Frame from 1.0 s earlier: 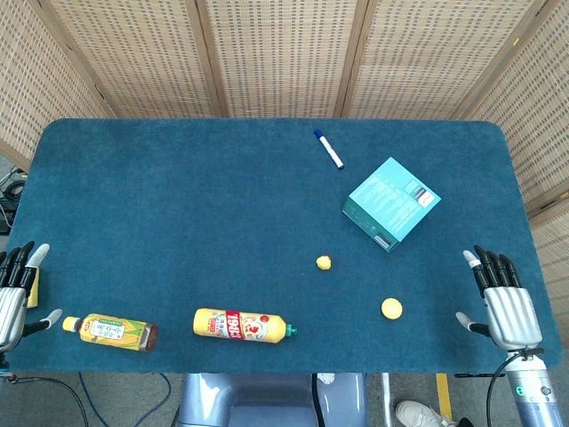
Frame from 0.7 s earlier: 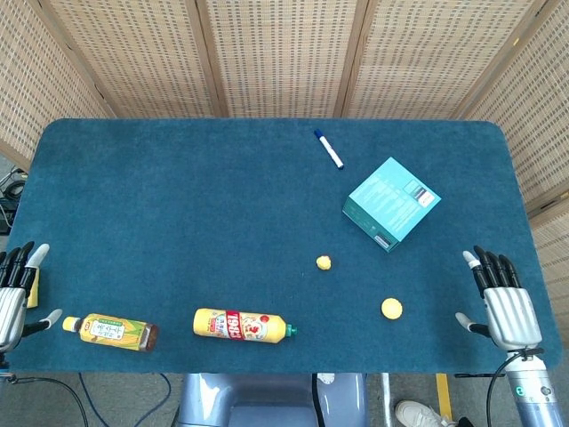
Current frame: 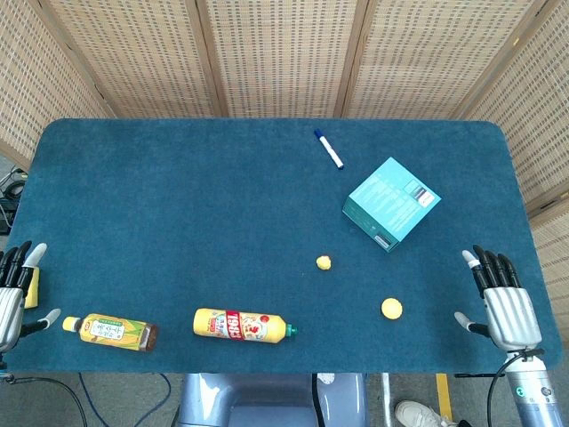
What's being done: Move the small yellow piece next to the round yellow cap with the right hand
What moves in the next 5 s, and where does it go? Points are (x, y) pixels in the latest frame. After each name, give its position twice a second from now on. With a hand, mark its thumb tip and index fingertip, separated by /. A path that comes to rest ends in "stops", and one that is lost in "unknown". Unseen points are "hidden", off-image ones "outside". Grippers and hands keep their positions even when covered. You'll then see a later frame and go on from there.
right robot hand: (455, 313)/(463, 252) (442, 303)/(445, 254) (383, 292)/(376, 254) (321, 296)/(314, 269) (311, 285)/(309, 269) (304, 280)/(300, 267) (304, 275)/(299, 263) (311, 271)/(303, 257) (317, 270)/(309, 255) (319, 271)/(311, 257) (324, 270)/(317, 257)

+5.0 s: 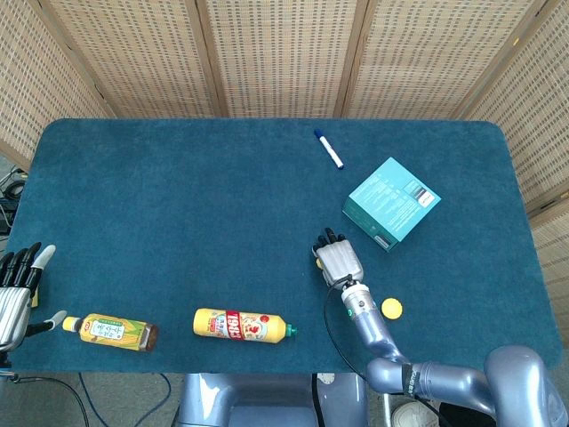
small yellow piece: (324, 262) (325, 264) (324, 264) (333, 259) (352, 268) (375, 283) (382, 304) (383, 307) (385, 306) (391, 308) (391, 308)
right robot hand: (324, 270)/(317, 257) (327, 270)/(320, 259) (325, 270)/(318, 258) (336, 266)/(328, 253) (355, 276)/(348, 262) (378, 291)/(371, 277) (385, 312)/(378, 298) (385, 314)/(378, 301) (388, 314)/(380, 300) (392, 321)/(380, 294) (404, 305)/(394, 270)

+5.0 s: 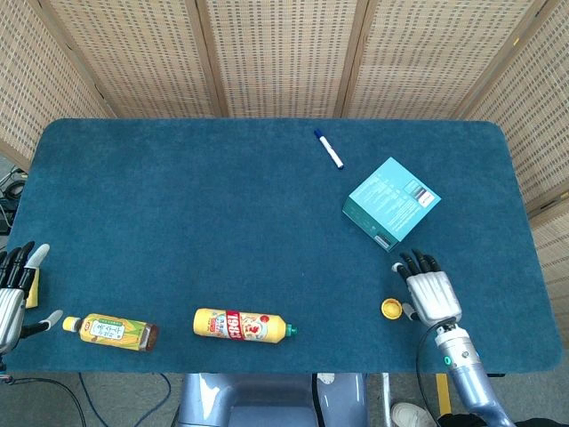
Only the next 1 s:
left robot hand: (61, 311)/(47, 246) (57, 311)/(42, 246) (48, 310)/(29, 245)
right robot hand: (404, 305)/(394, 270) (437, 302)/(433, 244) (461, 302)/(472, 241)

